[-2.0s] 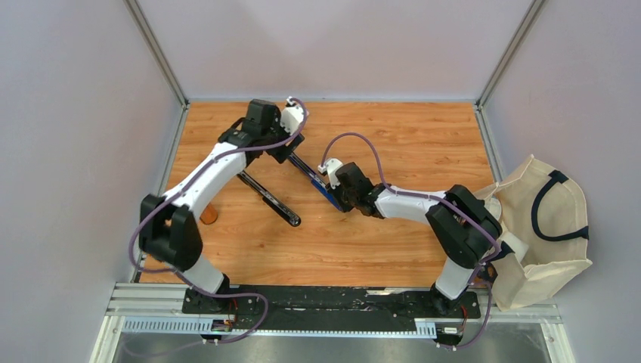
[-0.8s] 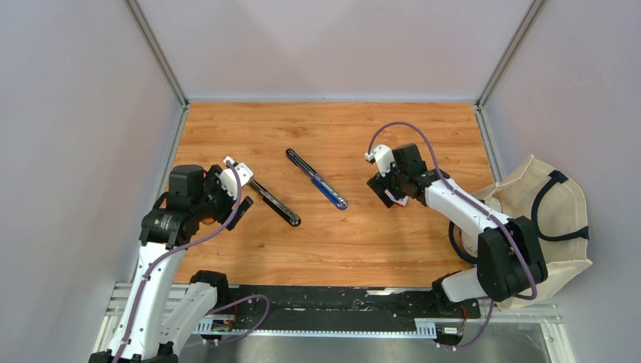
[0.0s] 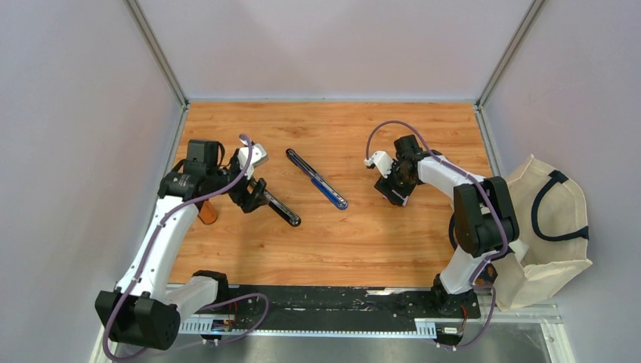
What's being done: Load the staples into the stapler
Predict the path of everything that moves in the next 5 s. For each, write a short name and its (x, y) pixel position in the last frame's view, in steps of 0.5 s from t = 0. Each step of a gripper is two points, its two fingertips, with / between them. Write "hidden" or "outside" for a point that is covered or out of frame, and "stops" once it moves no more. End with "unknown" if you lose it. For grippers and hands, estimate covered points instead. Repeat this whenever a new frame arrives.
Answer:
small white staple box: (400, 200) (397, 200) (391, 199) (388, 200) (371, 205) stops
robot's left gripper: (255, 181)/(269, 200) (280, 169)/(292, 187) (305, 163)/(317, 178) (335, 171)/(346, 179) (356, 183)/(364, 188) (361, 195)/(367, 198) (363, 198)/(367, 201) (364, 201)/(367, 203) stops
robot's right gripper: (393, 202)/(402, 188) (393, 206)/(399, 195) (394, 208)/(398, 200) (391, 206)/(395, 196) (377, 215)/(380, 205) stops

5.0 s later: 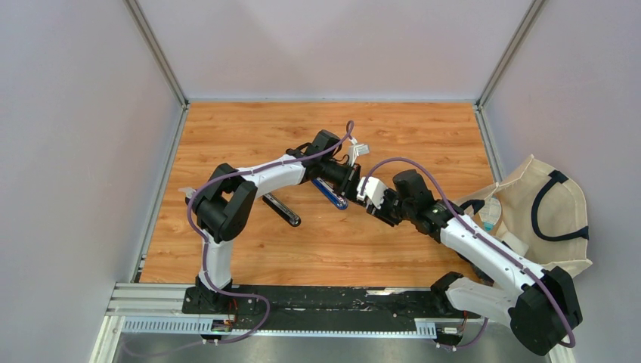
robot's left gripper: (367, 204)/(367, 204) (363, 197)/(363, 197) (359, 189)/(360, 190) (365, 201)/(367, 202) (366, 202)/(368, 203) (367, 203)/(368, 204) (369, 205)/(369, 205) (365, 197)/(365, 197) (360, 192)/(360, 192) (357, 189)/(358, 189) (352, 187)/(360, 189)
robot's right gripper: (377, 213)/(381, 203) (377, 212)/(381, 202) (379, 216)/(383, 206) (377, 216)/(381, 206) (376, 216)/(380, 206) (377, 216)/(380, 206) (378, 216)/(381, 206) (377, 210)/(381, 200) (380, 210)/(384, 199) (385, 214)/(389, 204) (392, 211)/(397, 201)

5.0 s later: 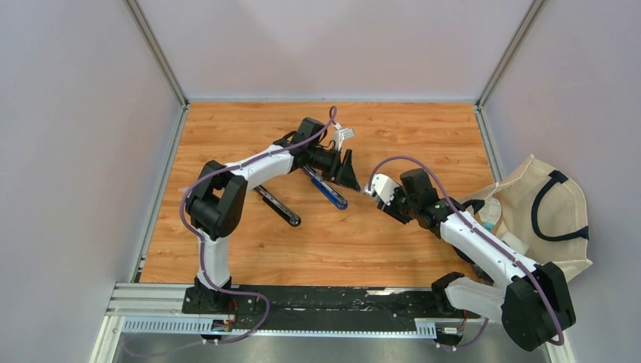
small white staple box: (377, 197) (393, 205) (406, 206) (404, 202) (403, 200) (407, 204) hidden hidden hidden hidden hidden
white inner staple tray: (370, 193) (379, 198) stops
robot's left gripper: (352, 186)/(360, 188) (314, 164)/(325, 167) (290, 163)/(301, 167) (276, 170)/(287, 172) (275, 170)/(286, 173) (271, 173)/(281, 176) (272, 175)/(281, 178) (273, 175)/(282, 178) (253, 170)/(264, 174) (243, 182)/(256, 187) (244, 183)/(257, 187)
robot's right gripper: (393, 211)/(398, 201) (405, 212)/(409, 202) (405, 210)/(408, 201) (401, 201)/(405, 191) (401, 204)/(404, 194) (401, 209)/(406, 189) (401, 198)/(408, 178) (398, 197)/(406, 179) (383, 200)/(391, 188) stops

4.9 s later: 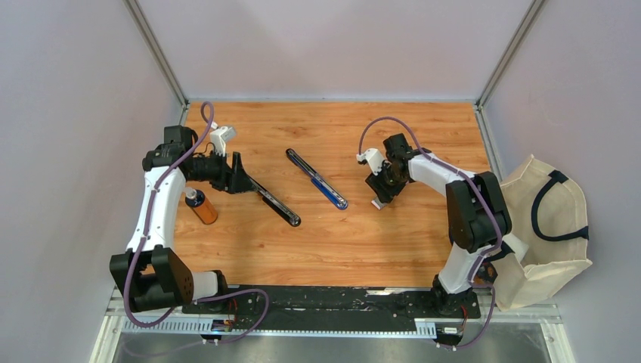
robot's left gripper: (244, 183)/(257, 187) (245, 184)/(257, 189) (245, 185)/(257, 189) (245, 185)/(257, 189) (245, 185)/(257, 189) (245, 185)/(258, 189) (245, 185)/(258, 189) (242, 185)/(255, 188) (231, 192)/(245, 197) stops
robot's right gripper: (382, 200)/(390, 191) (384, 200)/(389, 193) (384, 198)/(389, 193) (385, 197)/(390, 191) (385, 198)/(391, 191) (386, 197)/(389, 193) (386, 192)/(390, 187) (373, 201)/(375, 195) (362, 233)/(365, 225) (366, 235)/(371, 217) (372, 235)/(377, 216)

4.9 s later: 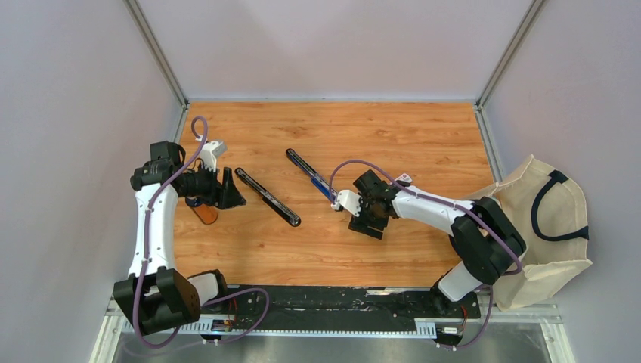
robot's right gripper: (372, 235)/(377, 216) (364, 229)/(369, 211) (359, 226)/(363, 213) (358, 226)/(360, 217) (358, 226)/(360, 220) (359, 224)/(361, 221) (362, 213)/(364, 210) (338, 172)/(341, 169) (331, 183)/(334, 181) (332, 189)/(335, 187) (332, 190)/(335, 188)

